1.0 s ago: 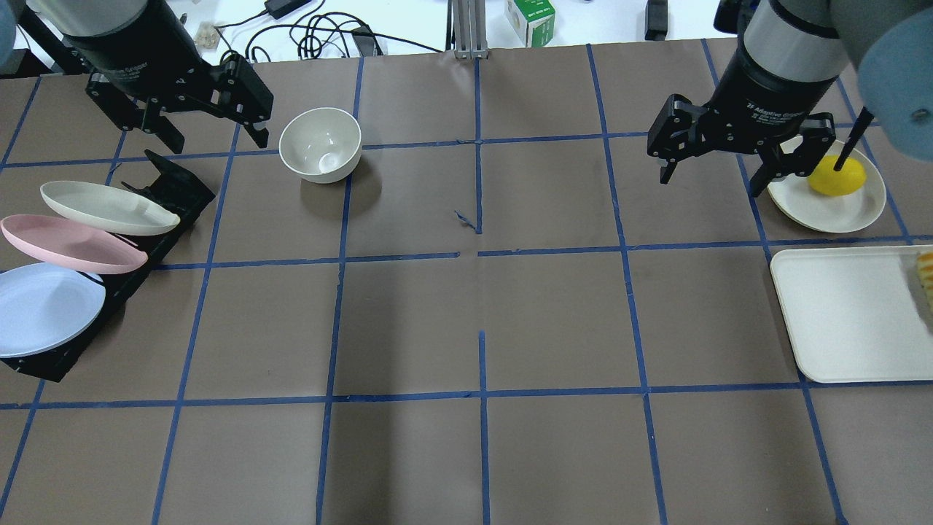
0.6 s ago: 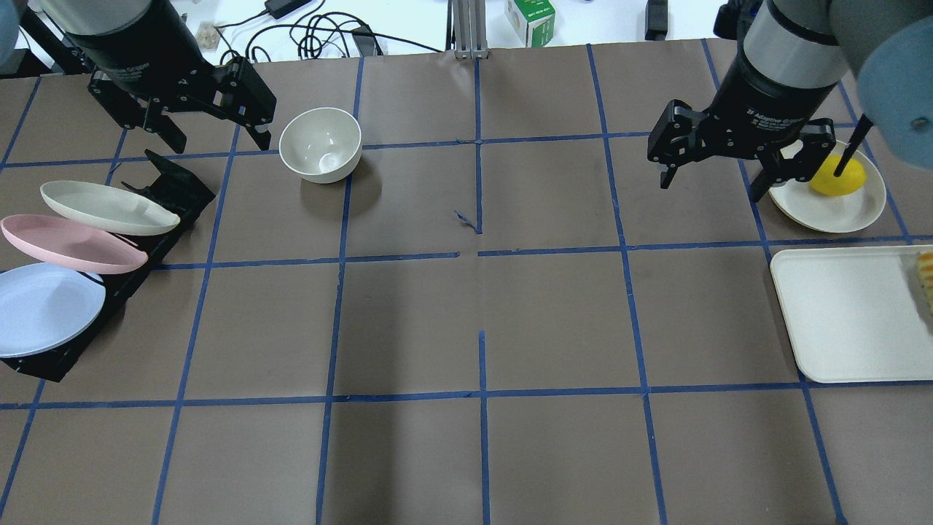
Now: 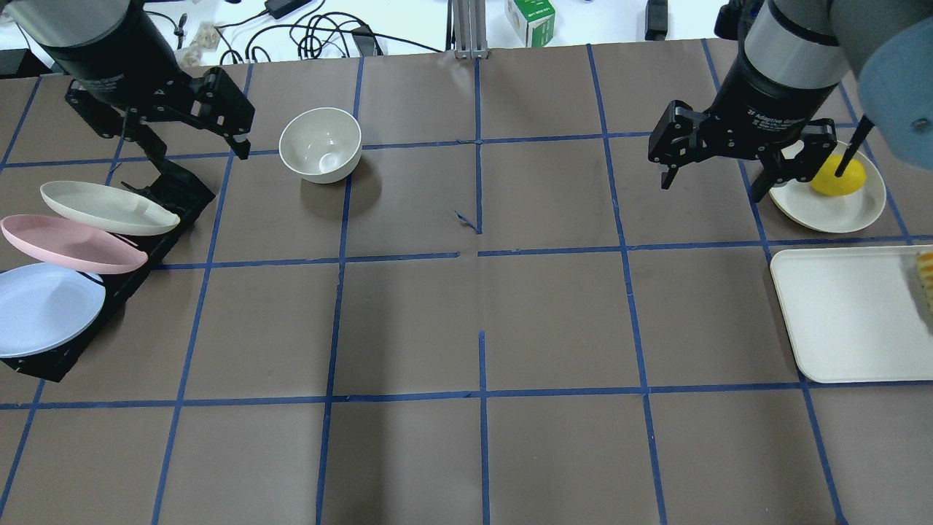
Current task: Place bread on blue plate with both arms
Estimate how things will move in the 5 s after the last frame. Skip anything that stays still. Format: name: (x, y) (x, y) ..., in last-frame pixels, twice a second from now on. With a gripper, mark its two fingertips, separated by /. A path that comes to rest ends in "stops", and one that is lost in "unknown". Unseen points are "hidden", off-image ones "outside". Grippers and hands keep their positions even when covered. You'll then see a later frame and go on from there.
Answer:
blue plate: (38, 311) (38, 311) (38, 311) (38, 311) (38, 311) (38, 311) (38, 311) (39, 310) (33, 305) (19, 303) (22, 309)
striped bread loaf: (929, 280) (929, 280) (929, 280) (929, 280) (929, 280) (929, 280) (929, 280) (930, 275) (932, 271) hidden (898, 243)
robot's left gripper: (164, 158)/(241, 154) outside/(85, 174) outside outside outside outside outside outside outside outside outside
robot's right gripper: (667, 184)/(750, 197) (695, 186)/(777, 194) (799, 194)/(875, 194) (884, 215)/outside (914, 239)/outside outside (930, 284)/outside outside outside outside (898, 224)/(905, 224)

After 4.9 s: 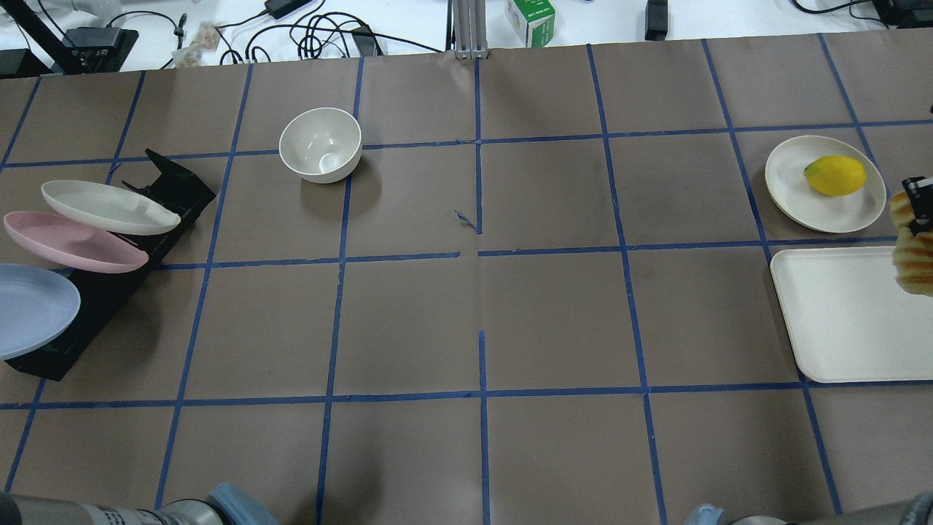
blue plate: (9, 312) (90, 295) (290, 257) (404, 267) (481, 276) (490, 283) stops
striped bread loaf: (917, 248) (838, 226) (767, 209) (686, 210) (612, 217) (557, 232) (522, 250) (504, 273) (493, 288) (490, 292) (487, 296)
robot's left gripper: outside outside (226, 261)/(226, 261) (387, 271)/(387, 271) (432, 285)/(432, 285) (433, 278)/(445, 277) (383, 272)/(431, 266) (295, 239)/(356, 237) (204, 185)/(277, 193) (205, 172)/(279, 175) (208, 175)/(282, 176)
robot's right gripper: (915, 231)/(922, 232) (831, 200)/(838, 200) (765, 181)/(772, 181) (684, 179)/(691, 180) (608, 189)/(614, 190) (559, 206)/(566, 206) (520, 225)/(526, 225) (499, 252)/(505, 252) (490, 268)/(495, 268) (482, 277)/(488, 277) (468, 281)/(501, 279)

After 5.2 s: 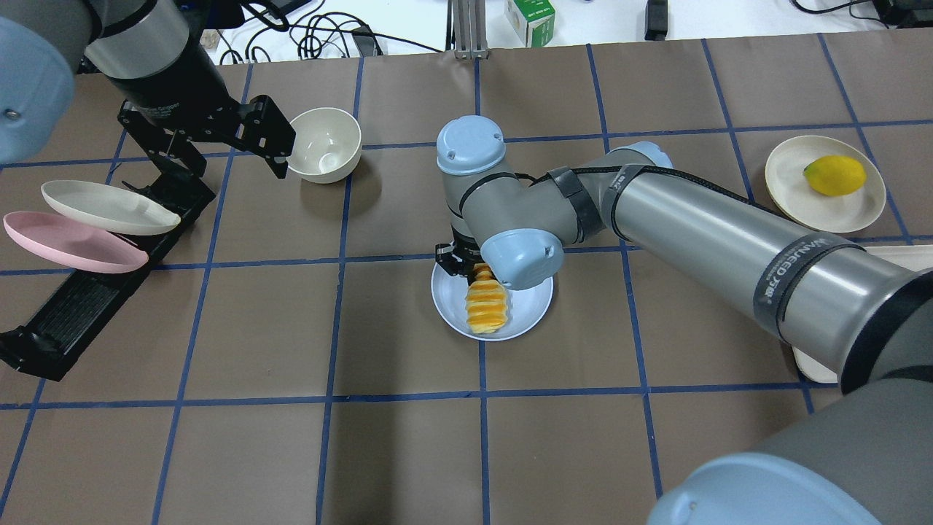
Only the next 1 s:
robot's right gripper: (462, 276)/(506, 273) (475, 249)/(531, 248) (595, 190)/(664, 192)

